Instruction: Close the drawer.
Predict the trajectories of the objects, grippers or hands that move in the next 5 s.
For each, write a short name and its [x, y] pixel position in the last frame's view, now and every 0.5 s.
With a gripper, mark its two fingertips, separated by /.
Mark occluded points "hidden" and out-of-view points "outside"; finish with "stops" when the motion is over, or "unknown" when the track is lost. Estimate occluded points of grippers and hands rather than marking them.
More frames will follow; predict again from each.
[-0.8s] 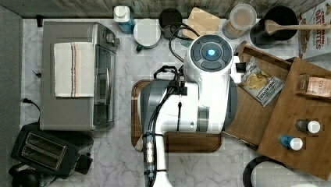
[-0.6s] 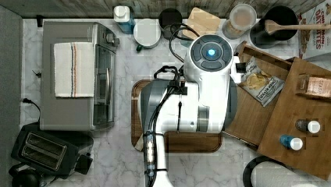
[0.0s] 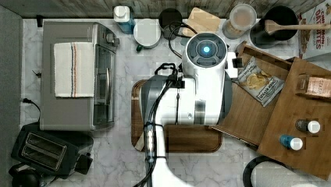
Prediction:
wooden drawer with black handle: [250, 96] [250, 96] [250, 96] [250, 96] [250, 96] [251, 96] [258, 99] [267, 102] [287, 111] [292, 112] [296, 114]
small bag of potato chips: [258, 82] [258, 82] [258, 82] [258, 82] [258, 82] [259, 82] [266, 85] [271, 87] hidden hidden hidden
gripper: [199, 82]/[195, 79] [200, 75]/[197, 73] [196, 76]/[192, 73] [198, 63]/[194, 61] [202, 61]/[198, 60] [205, 65]/[201, 63] [214, 74]/[210, 73] [229, 79]/[225, 79] [250, 87]/[246, 86] [261, 91]/[257, 90] [261, 91]/[257, 90]

